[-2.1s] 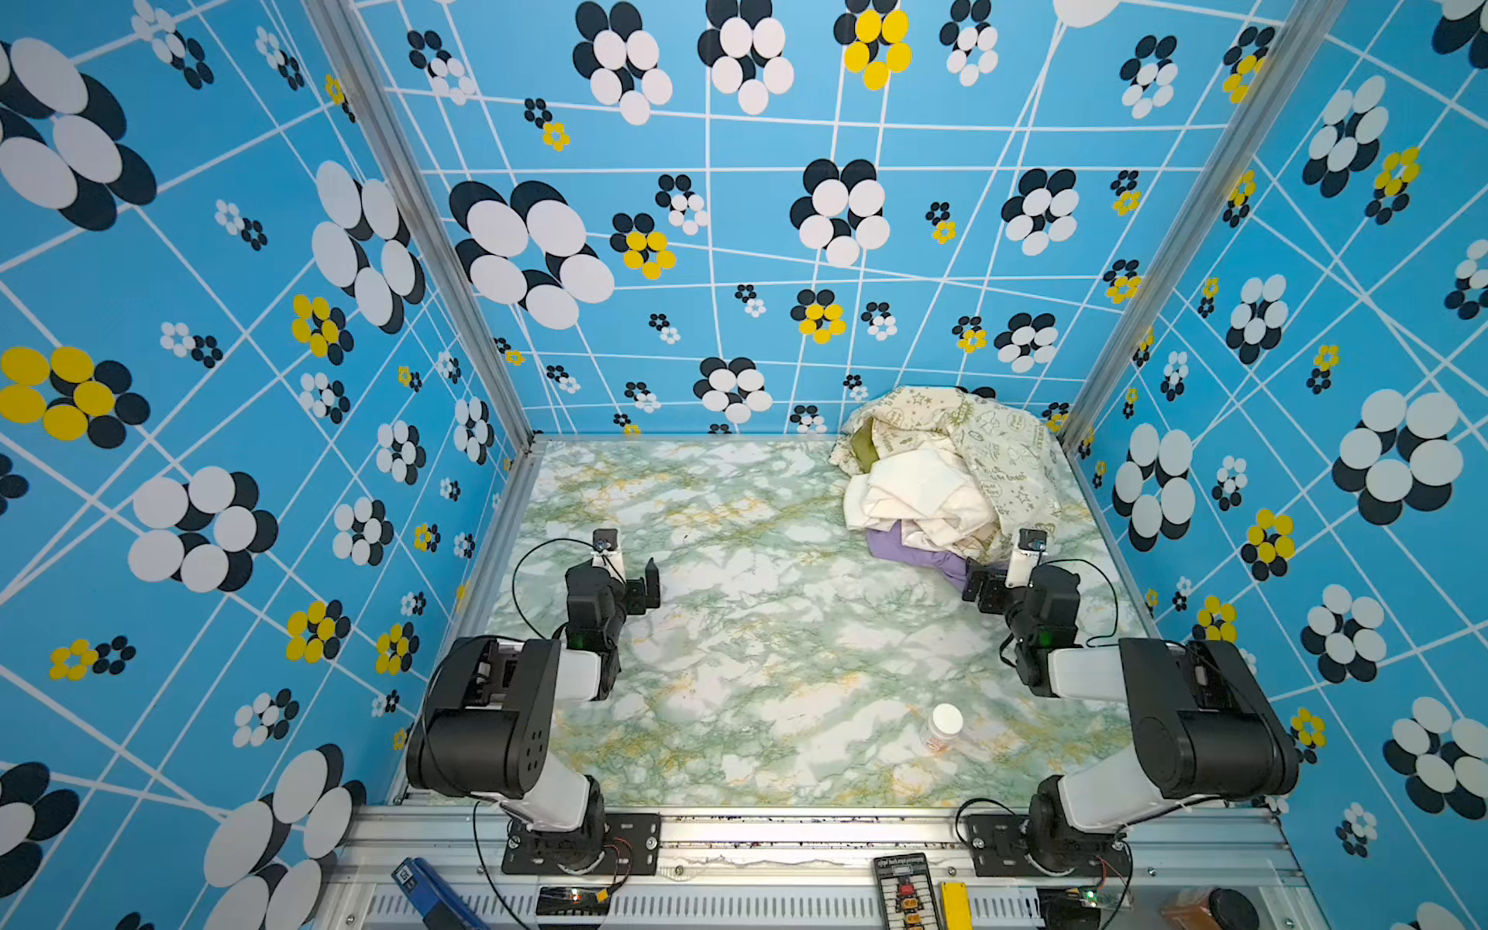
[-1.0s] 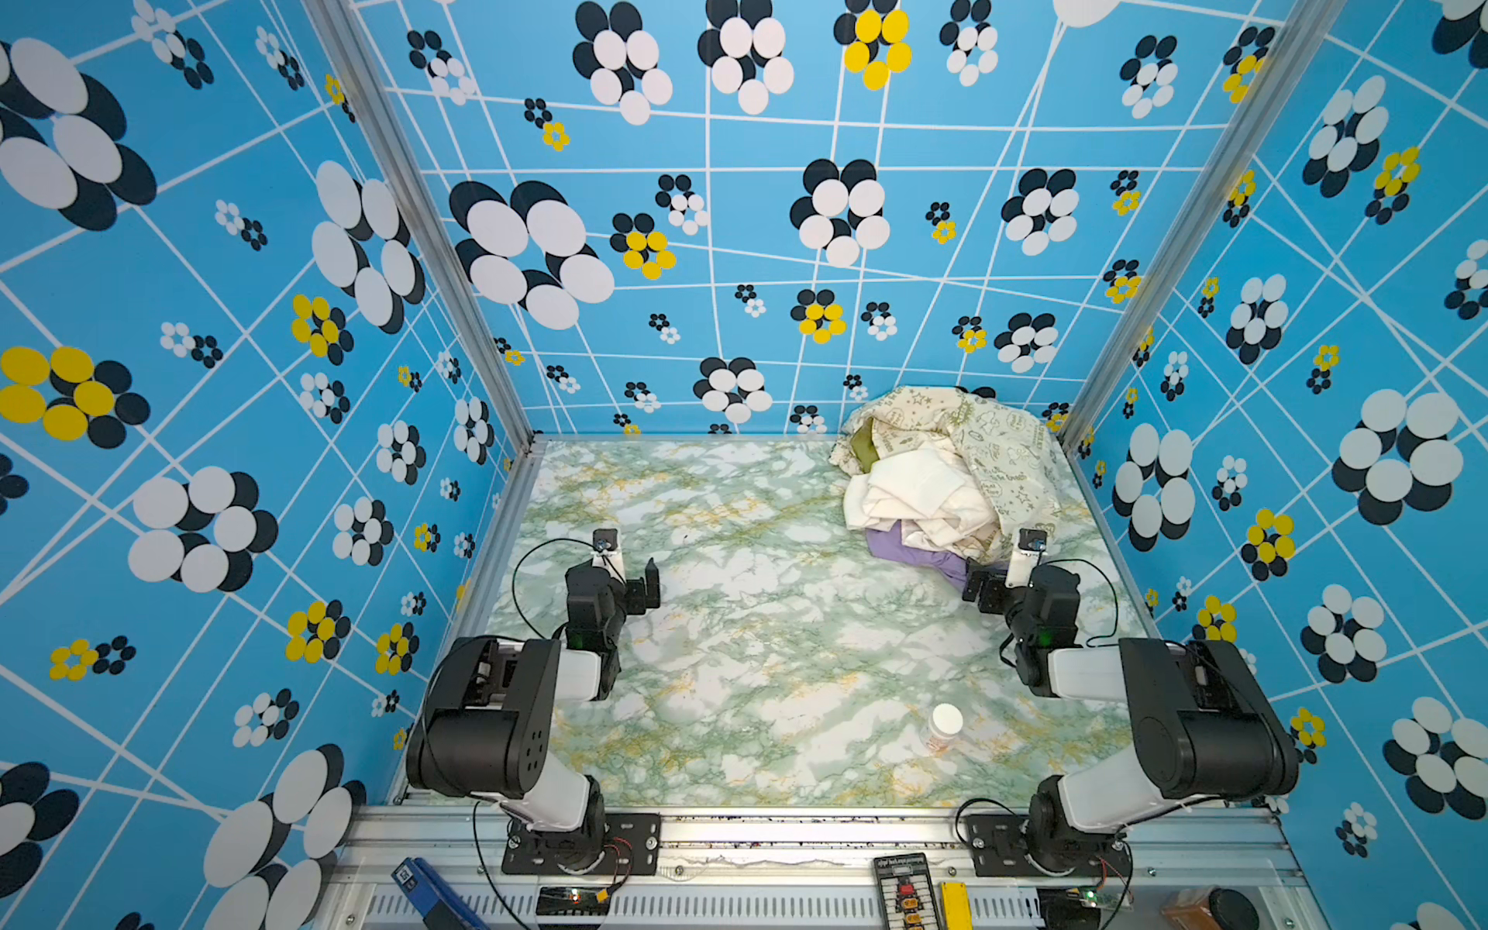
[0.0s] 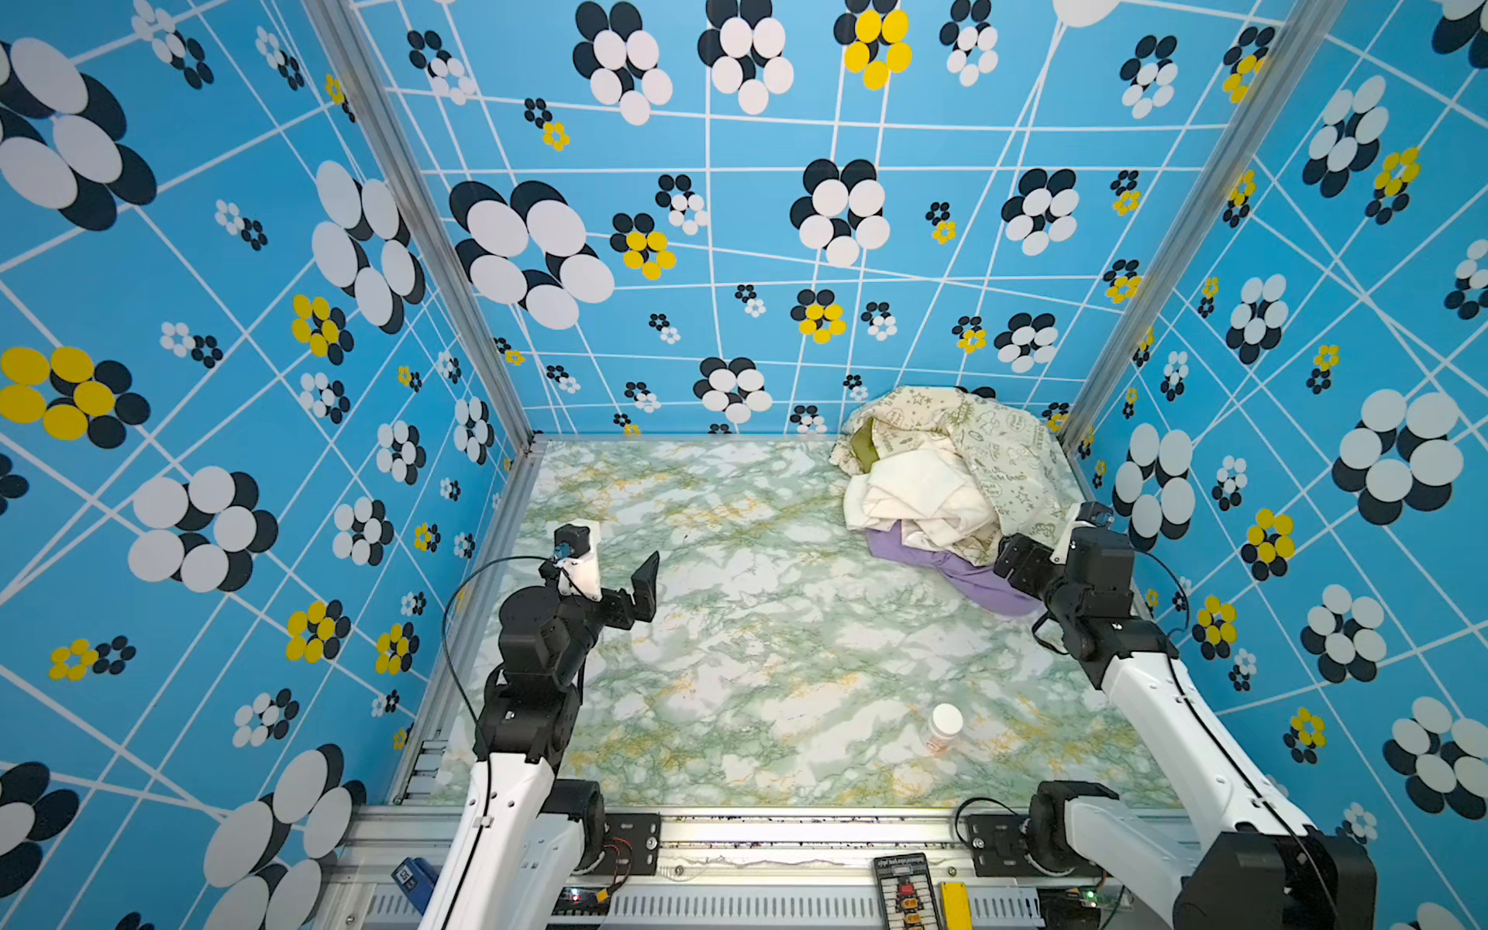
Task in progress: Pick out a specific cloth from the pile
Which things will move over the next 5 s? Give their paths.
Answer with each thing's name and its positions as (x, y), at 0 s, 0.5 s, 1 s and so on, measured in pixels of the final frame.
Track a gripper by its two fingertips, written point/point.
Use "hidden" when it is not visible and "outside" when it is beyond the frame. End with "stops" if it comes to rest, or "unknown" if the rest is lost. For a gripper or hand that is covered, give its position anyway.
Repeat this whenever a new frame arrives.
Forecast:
purple cloth: (953, 553) (953, 553) (954, 553) (957, 552) (963, 547) (974, 539) (999, 518) (1004, 505) (1003, 495) (990, 494) (929, 534)
robot's left gripper: (593, 544)/(656, 555) (610, 581)/(668, 590) stops
robot's right gripper: (1003, 541)/(1053, 565) (1012, 586)/(1034, 613) (1004, 592)/(1012, 605) (1013, 580)/(1014, 581) (1030, 543)/(1031, 544) (1051, 503)/(1051, 504) (1080, 453)/(1081, 455) (1104, 403)/(1104, 404) (1087, 379)/(1088, 380) (1010, 346)/(1011, 347) (848, 413)/(849, 413)

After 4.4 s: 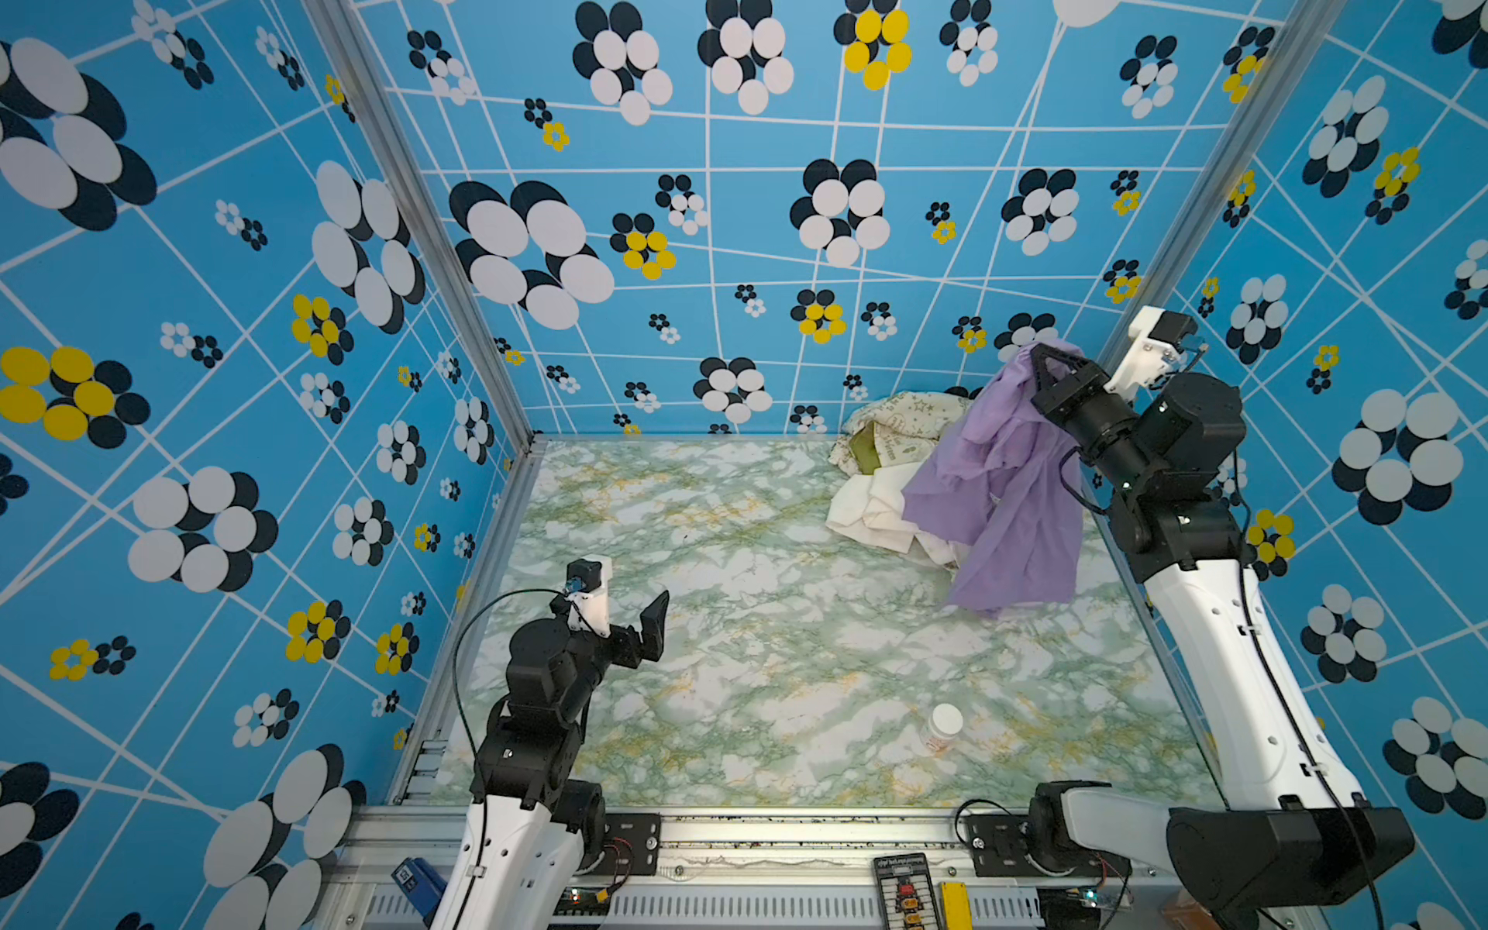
purple cloth: (1002, 486) (941, 526) (880, 565) (856, 581) (854, 581) (850, 580) (850, 574) (847, 563) (844, 562) (849, 579) (853, 585)
robot's left gripper: (605, 582)/(667, 595) (604, 582)/(667, 594) (603, 582)/(665, 593) (602, 582)/(664, 593) (603, 584)/(665, 595) (603, 584)/(665, 595) (602, 583)/(664, 595) (616, 569)/(676, 584) (701, 531)/(754, 566) (742, 537)/(792, 580) (758, 535)/(807, 584)
robot's right gripper: (1035, 348)/(1036, 349) (880, 390)/(881, 390) (781, 504)/(816, 493) (816, 533)/(858, 515) (798, 581)/(832, 568) (791, 584)/(810, 579) (803, 547)/(804, 546) (803, 469)/(805, 469) (772, 489)/(773, 488) (782, 529)/(784, 528) (782, 532)/(784, 531)

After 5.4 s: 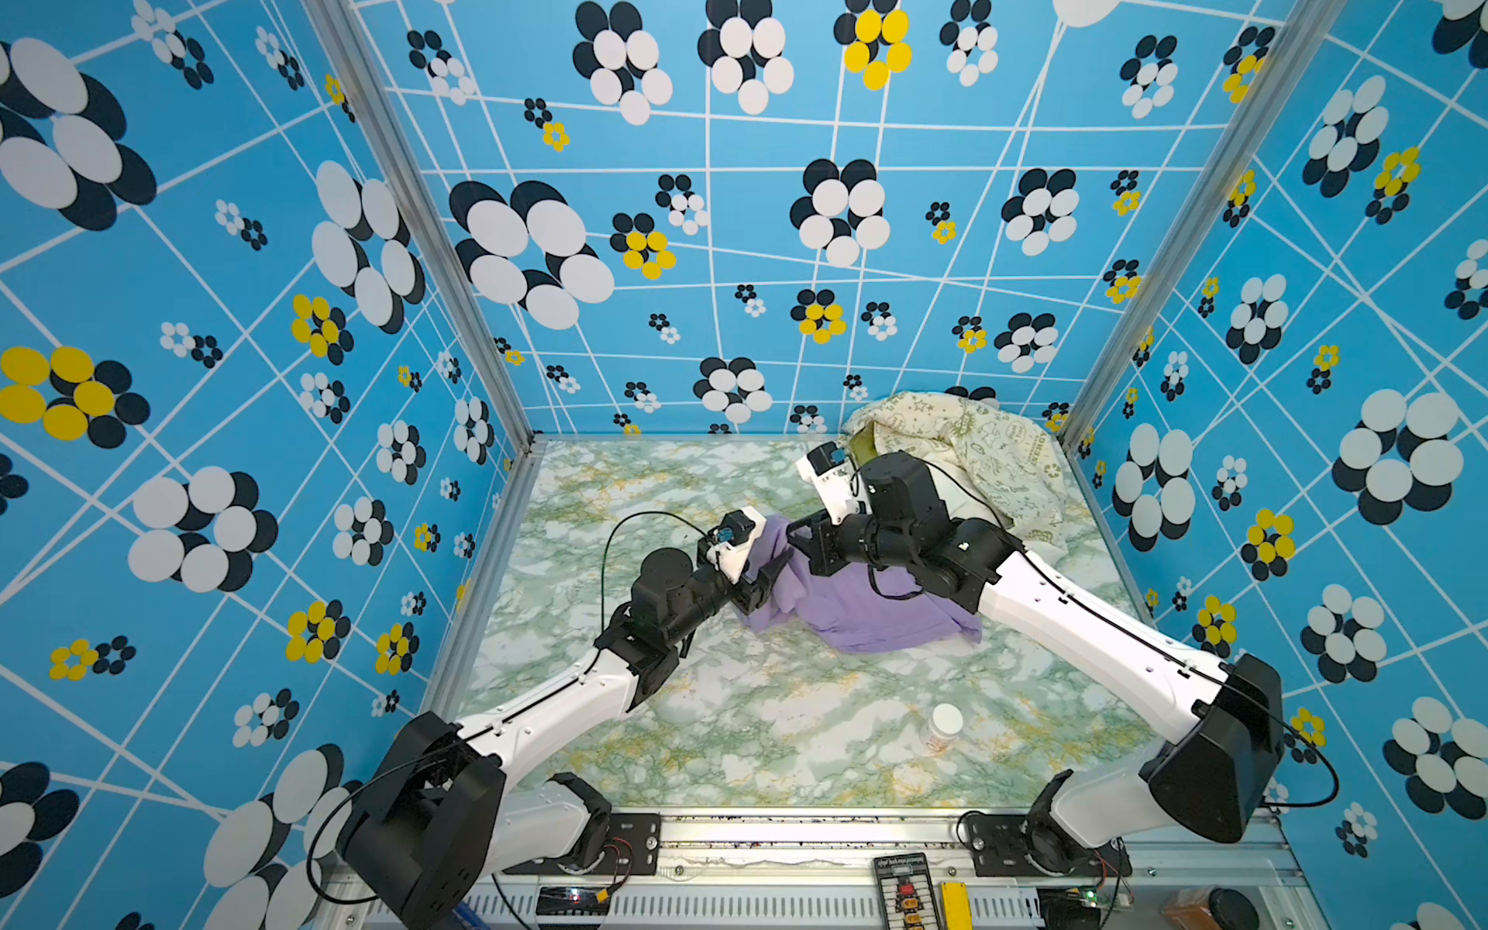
purple cloth: (853, 586) (846, 581) (737, 484) (656, 405) (667, 469) (670, 506) (670, 521) stops
robot's left gripper: (762, 524)/(792, 552) (766, 499)/(768, 502) (703, 335)/(706, 336) (675, 323)/(679, 324) (671, 503)/(674, 505) (650, 556)/(656, 560) (649, 559)/(701, 588) (670, 559)/(717, 551) (687, 537)/(729, 520) (691, 555)/(731, 535) (679, 575)/(720, 554)
robot's right gripper: (782, 534)/(783, 533) (780, 531)/(798, 522) (792, 532)/(840, 509) (805, 540)/(858, 513) (809, 554)/(860, 527) (814, 568)/(865, 540) (827, 583)/(875, 553) (829, 570)/(877, 544) (830, 563)/(879, 540) (833, 570)/(883, 549) (841, 573)/(891, 553)

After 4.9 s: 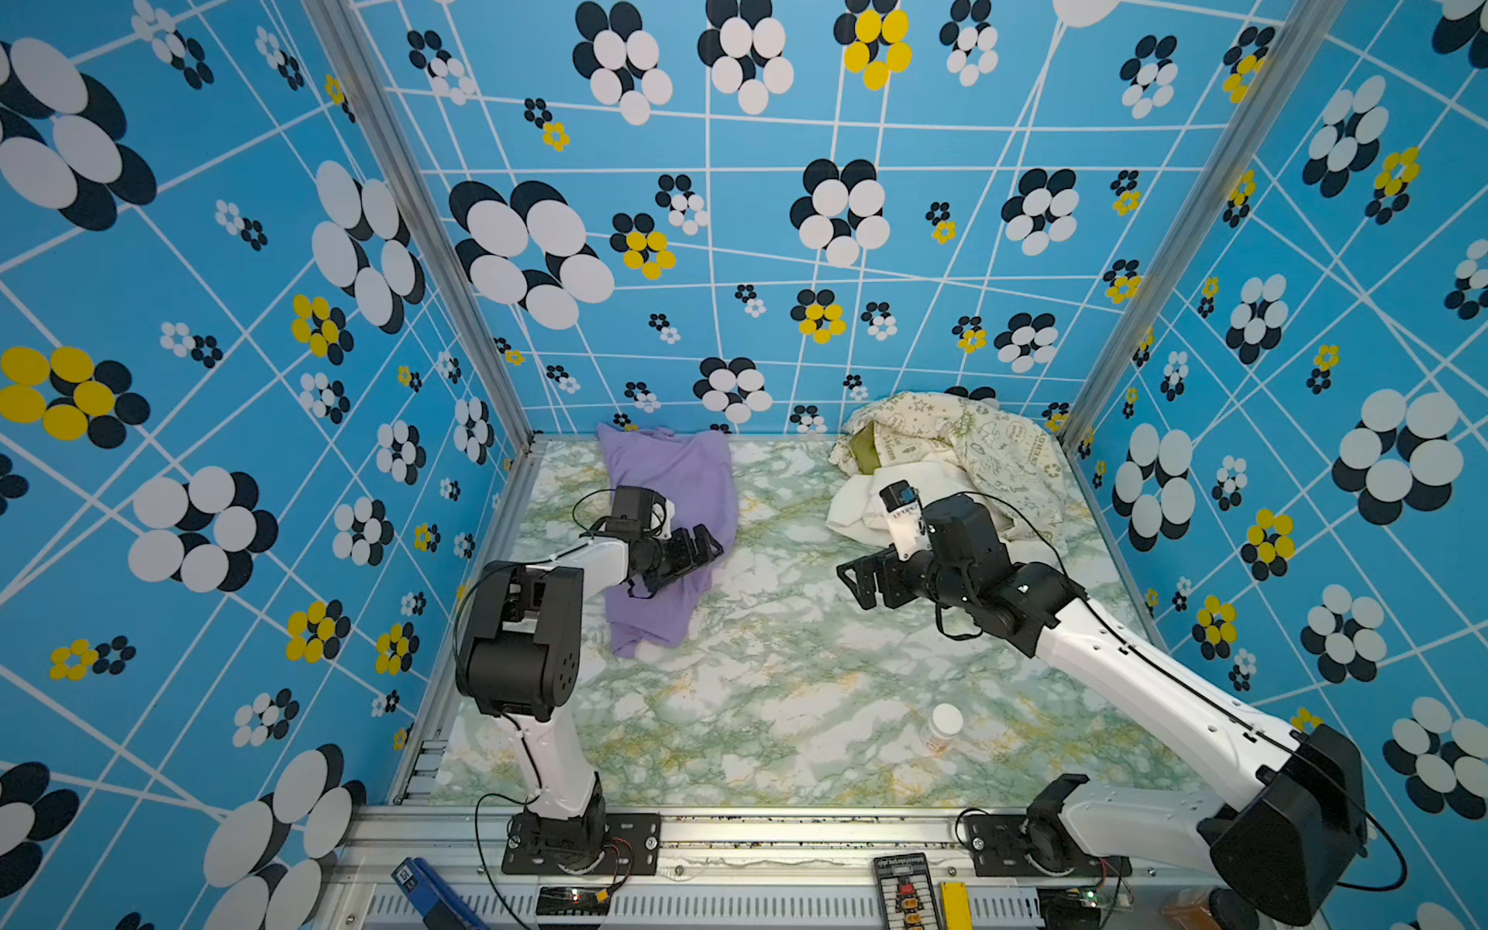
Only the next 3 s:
robot's left gripper: (682, 572)/(722, 551) (655, 526)/(703, 518) (590, 547)/(649, 544) (581, 547)/(639, 542) (577, 556)/(636, 551) (588, 570)/(644, 567) (589, 560)/(645, 557)
robot's right gripper: (839, 571)/(890, 550) (872, 550)/(927, 537) (980, 547)/(1041, 562) (979, 571)/(1039, 582) (960, 571)/(1017, 573) (965, 559)/(1023, 563) (966, 559)/(1024, 563)

